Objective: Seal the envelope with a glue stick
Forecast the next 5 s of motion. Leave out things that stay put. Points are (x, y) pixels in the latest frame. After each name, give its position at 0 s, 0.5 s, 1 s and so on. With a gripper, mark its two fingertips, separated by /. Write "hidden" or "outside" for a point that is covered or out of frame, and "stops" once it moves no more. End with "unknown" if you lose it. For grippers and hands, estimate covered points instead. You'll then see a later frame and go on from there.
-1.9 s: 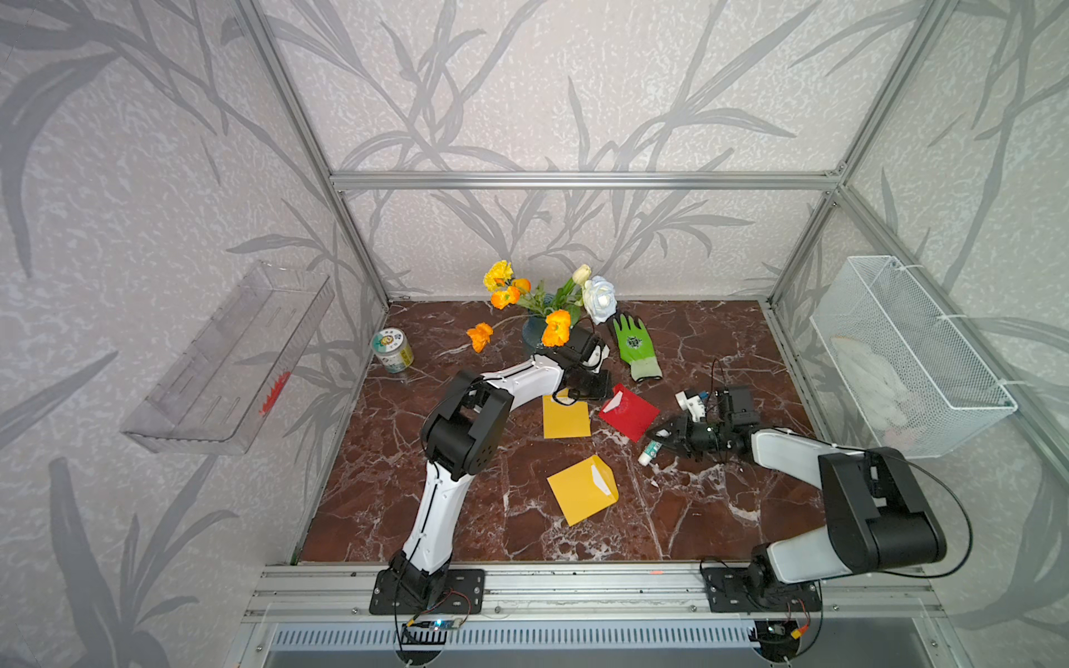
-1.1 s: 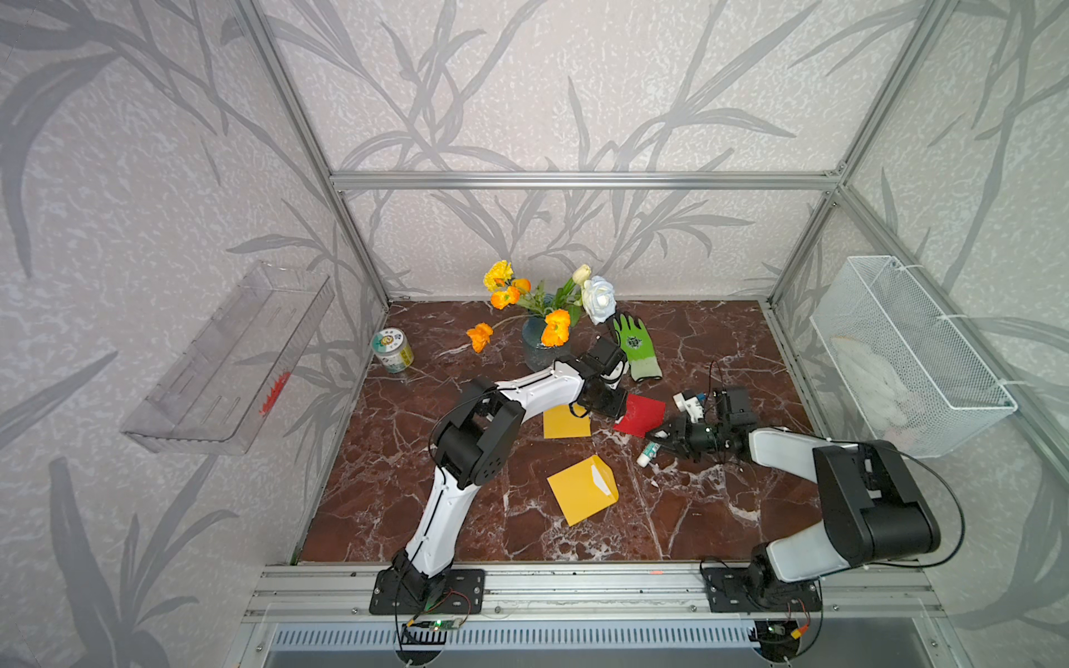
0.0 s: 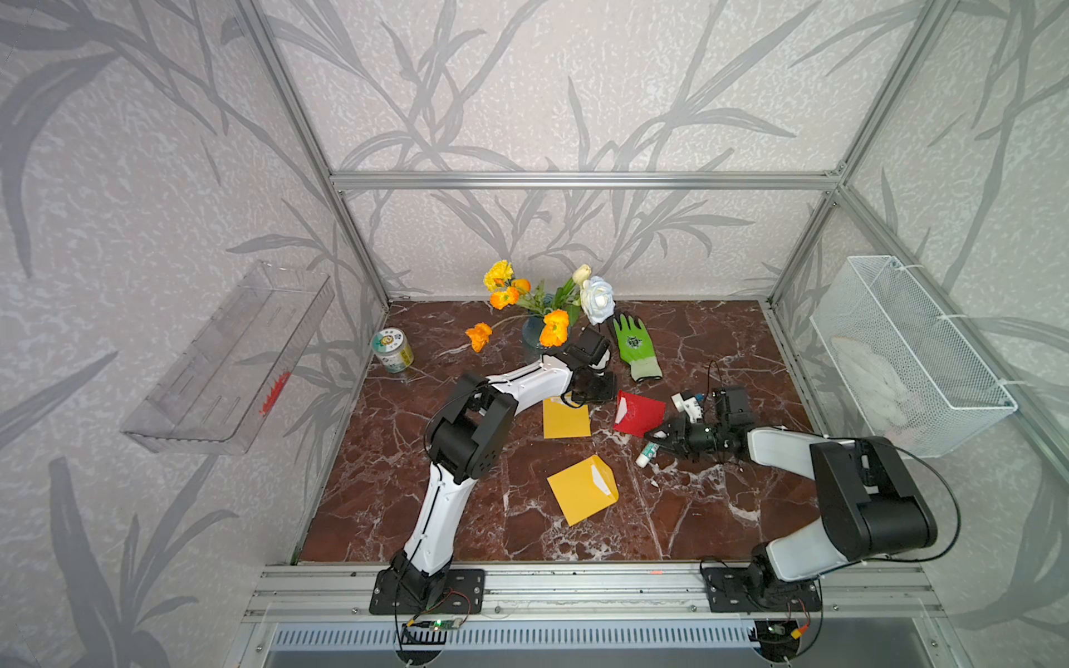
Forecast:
red envelope: (640, 414) (643, 416) (645, 416) (652, 417) (657, 417) (660, 417) (663, 417) (661, 418) (642, 420) (623, 418) (626, 421)
left gripper: (601, 406)/(608, 402) (612, 409)/(618, 406) (617, 408)/(624, 405) (628, 412)/(635, 408) (637, 415)/(643, 412) (638, 412)/(645, 409) (639, 410)/(646, 406) (633, 415)/(640, 412) (617, 412)/(624, 410) (602, 410)/(609, 408) (608, 415)/(615, 414)

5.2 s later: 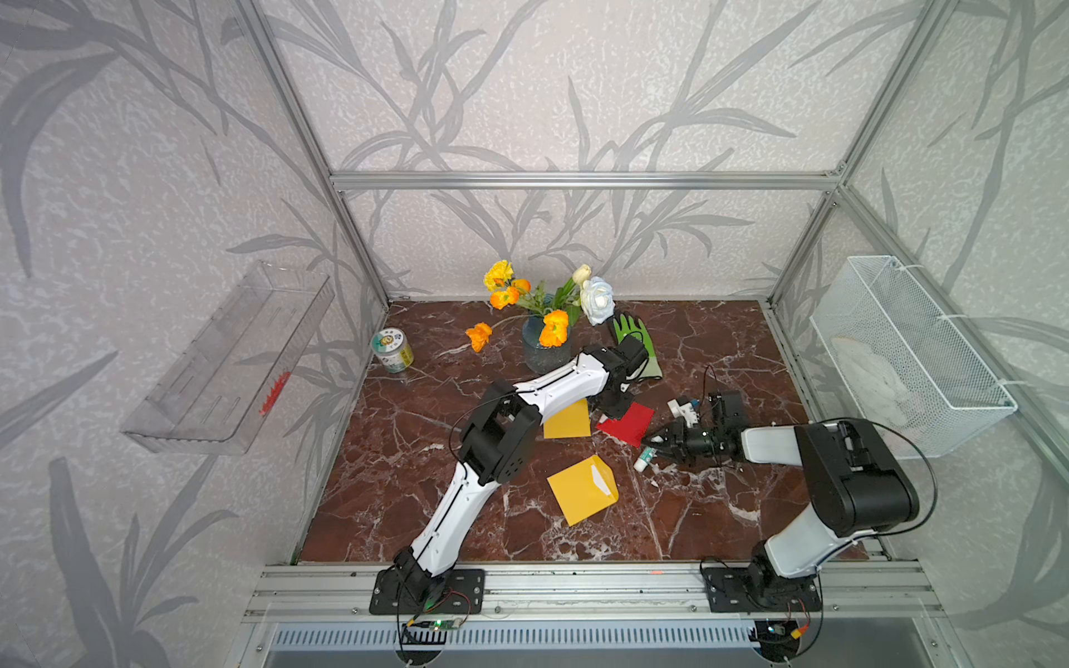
left gripper: (611, 417)/(618, 416) (615, 423)/(621, 421) (621, 429)/(628, 428) (621, 431)/(628, 430) (620, 431)/(627, 430) (617, 429)/(623, 427) (609, 425)/(616, 423) (598, 418)/(605, 416) (599, 410)/(605, 409) stops

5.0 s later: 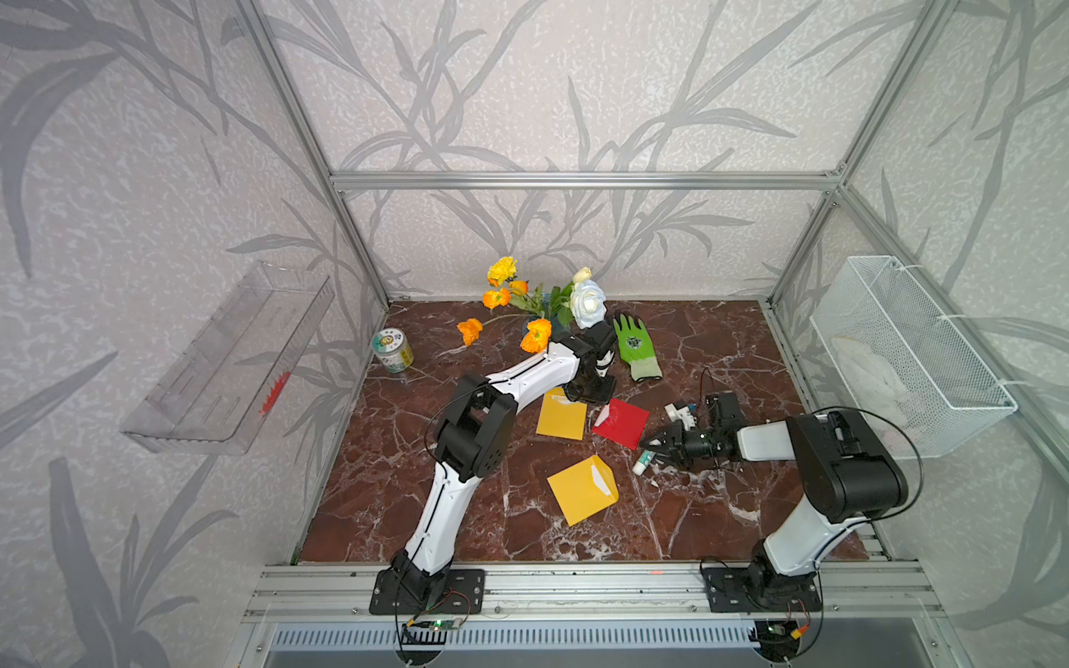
glue stick: (645, 461) (645, 461) (645, 461) (645, 461) (645, 463) (645, 464) (643, 463) (633, 438) (617, 422) (610, 412) (606, 413)
right gripper: (645, 449)/(655, 456) (645, 449)/(655, 456) (645, 449)/(655, 456) (645, 449)/(655, 456) (645, 451)/(655, 458) (645, 453)/(655, 459) (643, 451)/(653, 458) (632, 426)/(643, 434) (615, 410)/(625, 420) (609, 403)/(619, 413) (604, 407)/(612, 417)

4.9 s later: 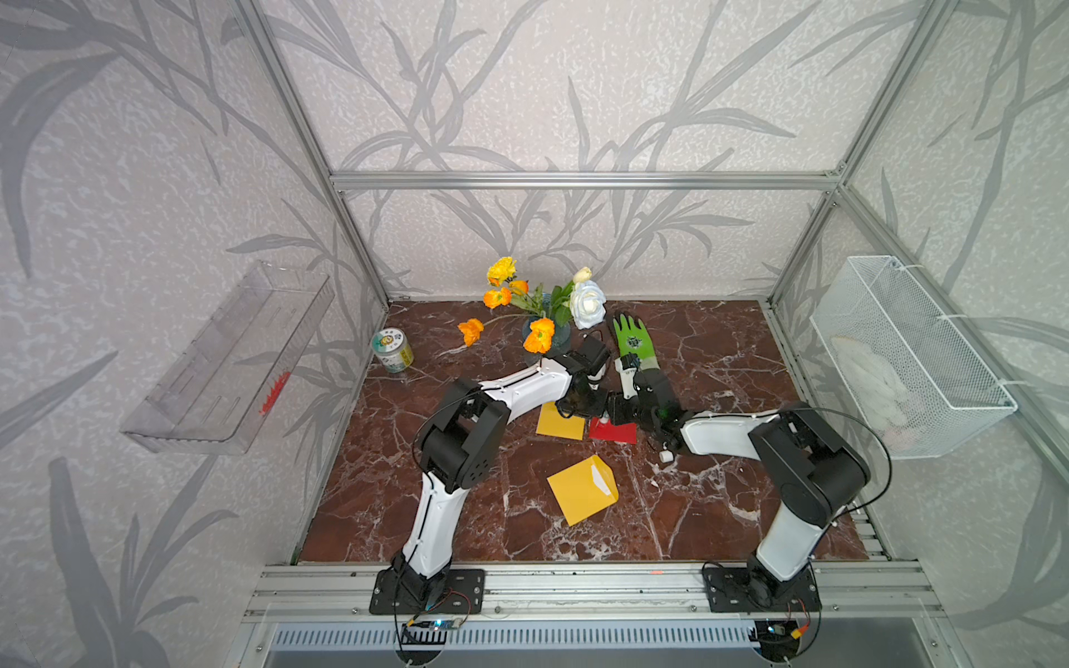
red envelope: (613, 421) (611, 424) (611, 424) (617, 433) (626, 438) (637, 436) stops
glue stick: (606, 412) (601, 417) (603, 416) (609, 420) (619, 423) (628, 421) (631, 420) (632, 419) (638, 419) (645, 420) (649, 424)
left gripper: (591, 417)/(598, 416) (588, 417)/(595, 416) (588, 419)/(595, 417) (591, 421)/(598, 420) (593, 423)/(600, 421) (596, 421)/(602, 420) (603, 422)/(610, 420) (613, 434)/(619, 432) (610, 444)/(616, 441) stops
right gripper: (605, 406)/(613, 416) (600, 412)/(606, 423) (600, 411)/(608, 421) (605, 415)/(612, 425) (615, 417)/(622, 428) (623, 416)/(633, 426) (627, 413)/(637, 422) (631, 411)/(639, 419) (636, 411)/(645, 419) (645, 411)/(653, 419) (651, 414)/(659, 422)

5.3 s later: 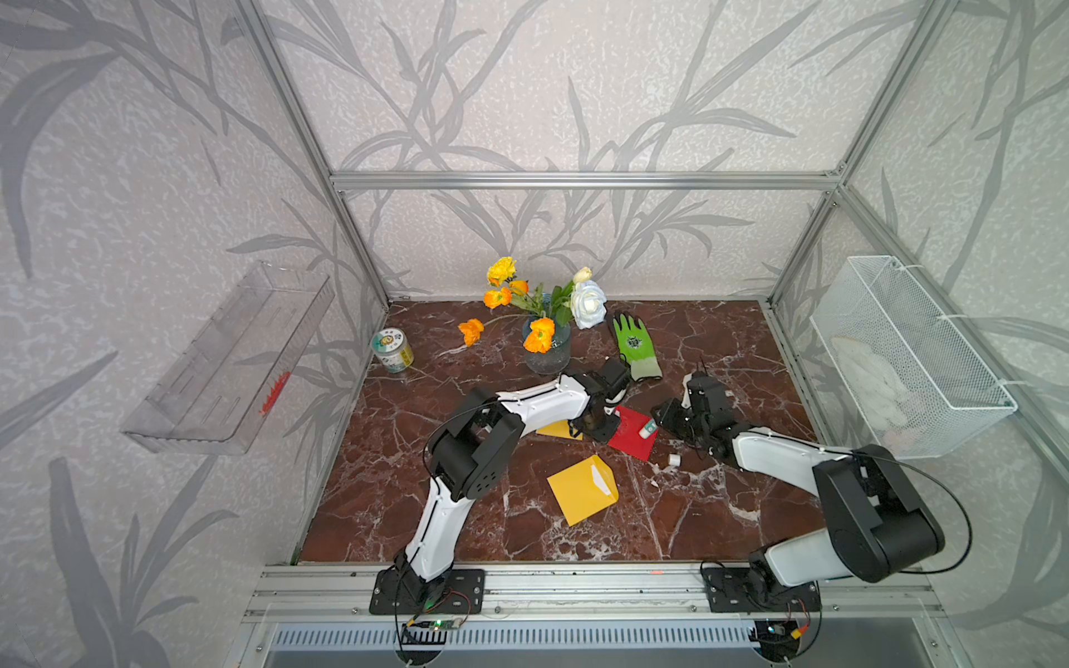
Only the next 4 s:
left gripper: (601, 441)/(608, 438) (586, 411)/(593, 409) (594, 418)/(601, 415) (602, 425)/(608, 422) (607, 428)/(613, 425) (609, 425)/(616, 422) (616, 429)/(623, 426) stops

